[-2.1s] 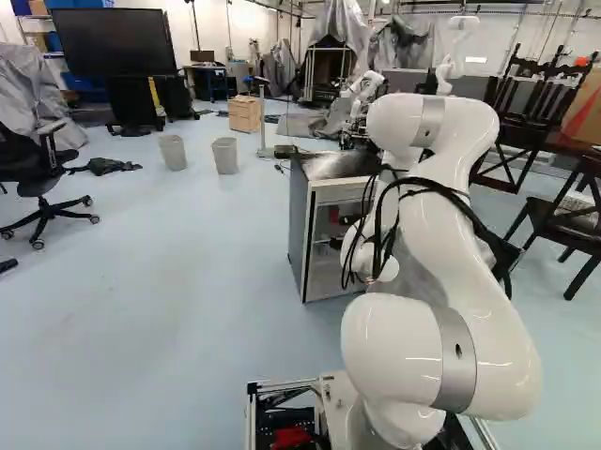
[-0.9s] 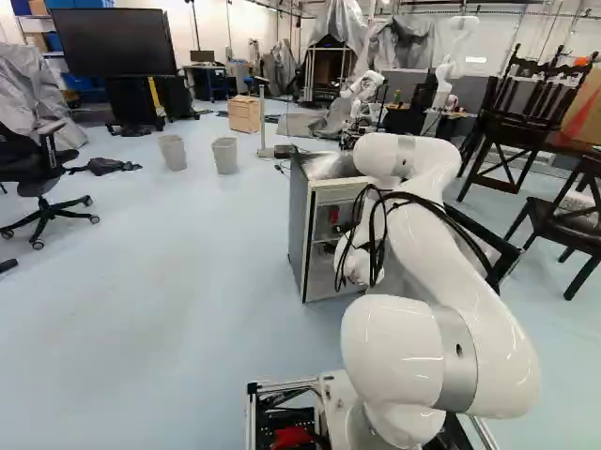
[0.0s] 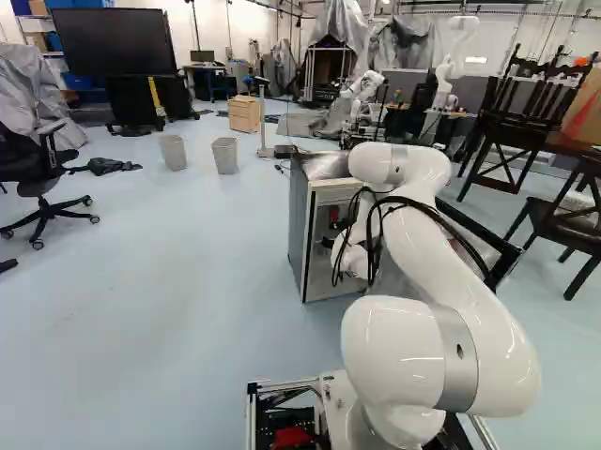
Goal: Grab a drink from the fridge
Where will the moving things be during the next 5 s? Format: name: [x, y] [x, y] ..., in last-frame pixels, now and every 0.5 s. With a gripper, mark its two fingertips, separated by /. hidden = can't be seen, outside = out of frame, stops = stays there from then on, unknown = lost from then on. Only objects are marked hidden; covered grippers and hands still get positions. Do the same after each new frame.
robot's right gripper: [325, 236]/[351, 232] [324, 234]/[350, 230] [325, 232]/[351, 228] [324, 230]/[349, 226] [323, 228]/[348, 223] [323, 226]/[347, 221] [323, 224]/[348, 220] [323, 222]/[347, 218] stops

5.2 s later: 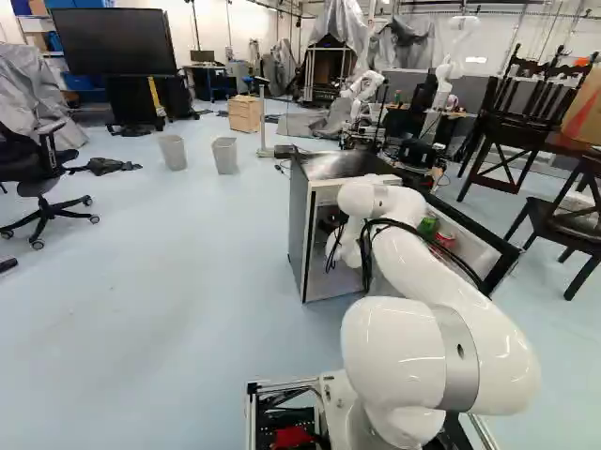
robot's right gripper: [322, 217]/[346, 216] [322, 217]/[346, 216] [322, 216]/[345, 215] [321, 215]/[344, 214] [320, 213]/[343, 212] [320, 214]/[343, 212] [320, 214]/[342, 212] [326, 212]/[335, 211] [326, 212]/[335, 211] [327, 214]/[336, 213] [328, 216]/[337, 216]

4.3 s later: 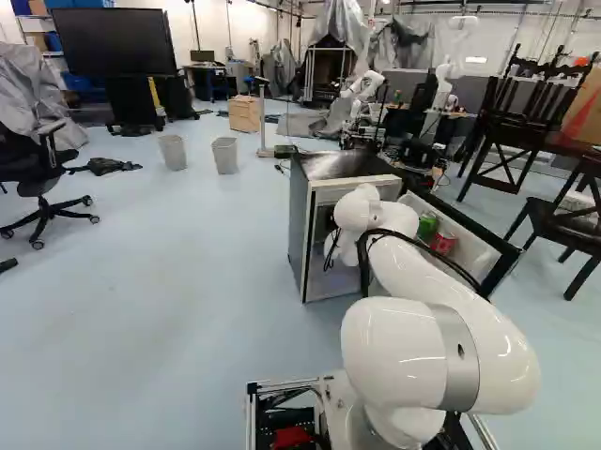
red soda can: hidden hidden [336, 218] [338, 219] [342, 218] [345, 217] [349, 216] [352, 216] [355, 216] [357, 216] [360, 213]
robot's right gripper: [327, 213]/[335, 212] [328, 215]/[336, 215] [329, 219]/[338, 218] [332, 218]/[340, 218] [334, 217]/[343, 217] [338, 216]/[347, 216] [342, 216]/[352, 216] [345, 216]/[356, 216] [348, 216]/[360, 217] [351, 215]/[363, 216] [352, 209]/[365, 210]

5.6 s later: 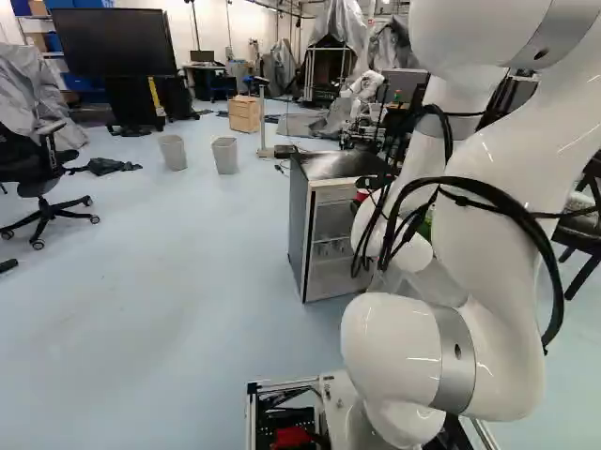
red soda can: [363, 204] [364, 198] [365, 191] [365, 184] [364, 179] [362, 179] [359, 175] [357, 170] [355, 166] [353, 162] [350, 160]
robot's right gripper: [354, 199]/[367, 200] [356, 191]/[369, 191] [357, 185]/[371, 186] [356, 178]/[370, 178] [356, 174]/[369, 173] [353, 176]/[366, 176] [351, 174]/[364, 174] [351, 163]/[363, 163] [348, 160]/[360, 160] [345, 158]/[357, 157] [343, 156]/[354, 156]

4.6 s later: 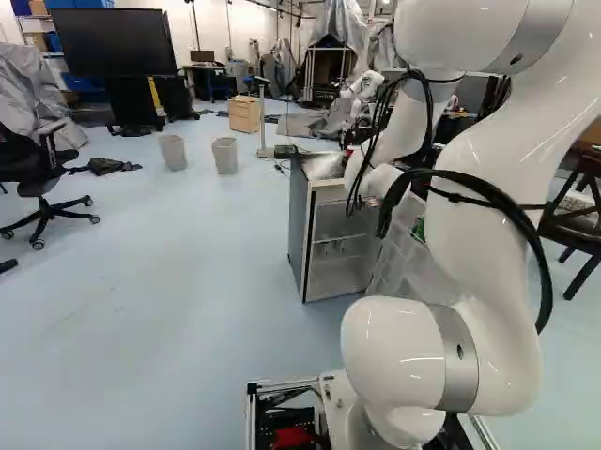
robot's right gripper: [345, 157]/[357, 157] [342, 156]/[354, 156] [340, 156]/[351, 155] [339, 157]/[350, 156] [339, 160]/[350, 160] [332, 161]/[359, 160] [334, 165]/[365, 163] [349, 168]/[382, 168] [369, 166]/[405, 170] [388, 162]/[426, 167] [408, 163]/[448, 172]

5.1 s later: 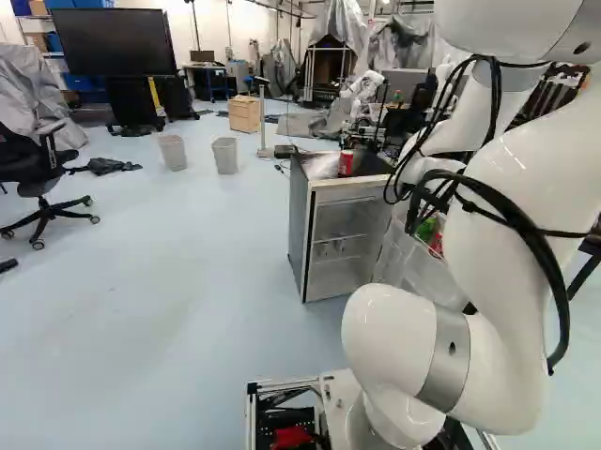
mini fridge door: [437, 261] [437, 261] [437, 261] [437, 261] [437, 261] [437, 261] [437, 261] [437, 261] [433, 261] [421, 261] [399, 260]
robot's right gripper: [412, 163]/[453, 173] [432, 166]/[475, 180] [449, 171]/[493, 188] [461, 175]/[503, 196] [465, 182]/[504, 207] [468, 189]/[506, 214] [467, 199]/[503, 225] [456, 213]/[491, 239] [452, 216]/[487, 243] [443, 221]/[477, 249] [441, 223]/[475, 251]

